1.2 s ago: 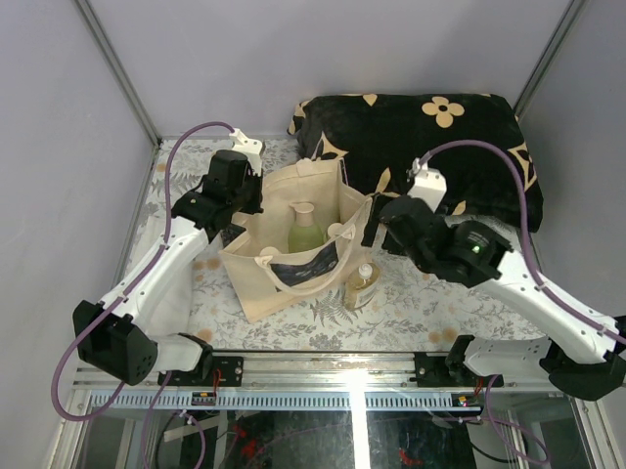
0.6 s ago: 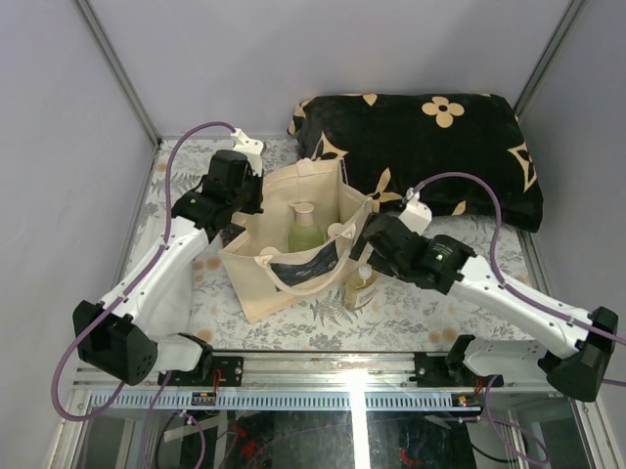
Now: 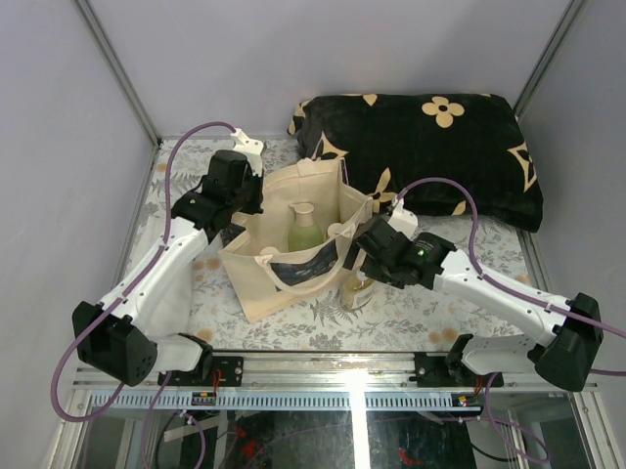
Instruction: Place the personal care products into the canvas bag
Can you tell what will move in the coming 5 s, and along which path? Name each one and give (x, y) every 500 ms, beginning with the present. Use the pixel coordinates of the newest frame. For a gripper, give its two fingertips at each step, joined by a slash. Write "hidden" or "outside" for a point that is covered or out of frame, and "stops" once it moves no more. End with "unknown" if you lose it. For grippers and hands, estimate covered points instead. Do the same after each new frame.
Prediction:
amber bottle with white cap: (358, 289) (358, 291) (359, 291) (358, 288) hidden hidden (337, 173) (317, 193) (303, 229) (284, 235) hidden
robot's right gripper: (349, 263)/(382, 275) (346, 274)/(379, 284) (353, 273)/(374, 278) (349, 269)/(372, 272) (376, 229)/(401, 230) (388, 151)/(416, 146) (328, 137)/(353, 126) (304, 165)/(327, 155) (291, 213)/(309, 204) (276, 223)/(293, 214) (275, 225)/(292, 217)

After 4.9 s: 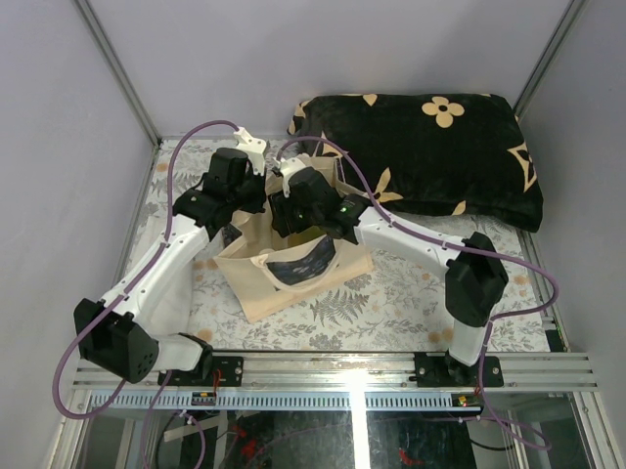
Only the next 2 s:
robot's left gripper: (265, 196)/(266, 197) (265, 196)/(266, 197) (266, 195)/(267, 195) (249, 183)/(275, 189) (223, 163)/(263, 168)
robot's right gripper: (275, 224)/(292, 215) (276, 230)/(295, 220) (280, 219)/(309, 204) (325, 167)/(365, 157) (404, 171)/(447, 172)

